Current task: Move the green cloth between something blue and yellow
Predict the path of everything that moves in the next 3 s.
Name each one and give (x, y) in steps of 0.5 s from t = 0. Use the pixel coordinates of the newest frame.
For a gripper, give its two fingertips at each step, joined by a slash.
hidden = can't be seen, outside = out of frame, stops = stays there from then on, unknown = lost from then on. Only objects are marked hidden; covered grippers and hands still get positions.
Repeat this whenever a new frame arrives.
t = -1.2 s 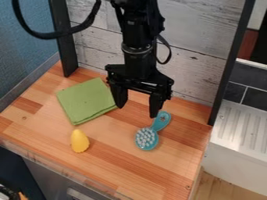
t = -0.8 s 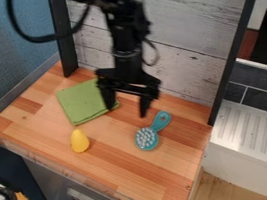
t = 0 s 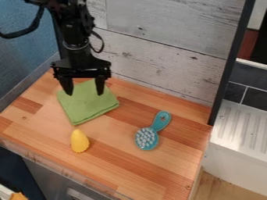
green cloth: (87, 101) (87, 101) (89, 101) (108, 113) (125, 135) (129, 147) (134, 159)
blue scrub brush: (152, 132) (152, 132) (152, 132) (152, 132) (159, 145) (164, 161) (169, 178)
black robot gripper: (70, 95)/(100, 95) (67, 99)/(95, 97) (69, 104)/(96, 101) (87, 114)/(115, 112) (103, 133)/(132, 134) (108, 140)/(138, 144) (112, 147)/(144, 154)

